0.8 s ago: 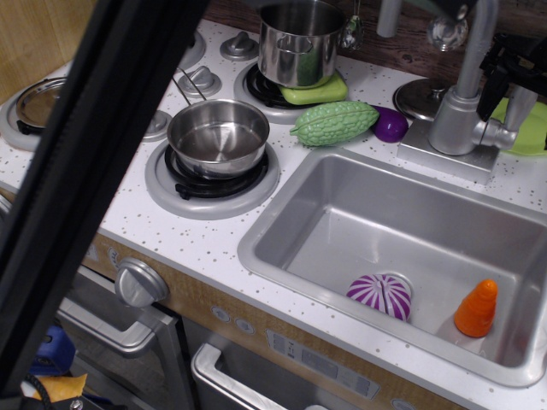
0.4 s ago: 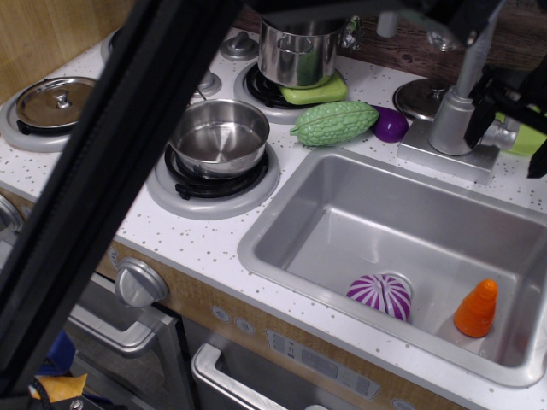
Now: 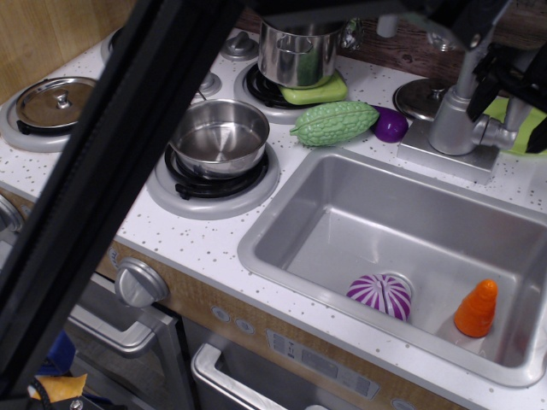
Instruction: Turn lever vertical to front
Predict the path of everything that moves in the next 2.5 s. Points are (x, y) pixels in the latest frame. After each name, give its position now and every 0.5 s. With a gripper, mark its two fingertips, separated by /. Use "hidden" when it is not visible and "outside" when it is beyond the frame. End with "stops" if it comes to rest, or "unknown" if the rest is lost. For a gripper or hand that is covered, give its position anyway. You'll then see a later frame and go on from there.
black robot gripper: (472, 120)/(531, 152) (481, 108)/(536, 140) (490, 96)/(542, 127) (496, 107)/(534, 125) (489, 135)/(522, 147) (484, 197)/(510, 204)

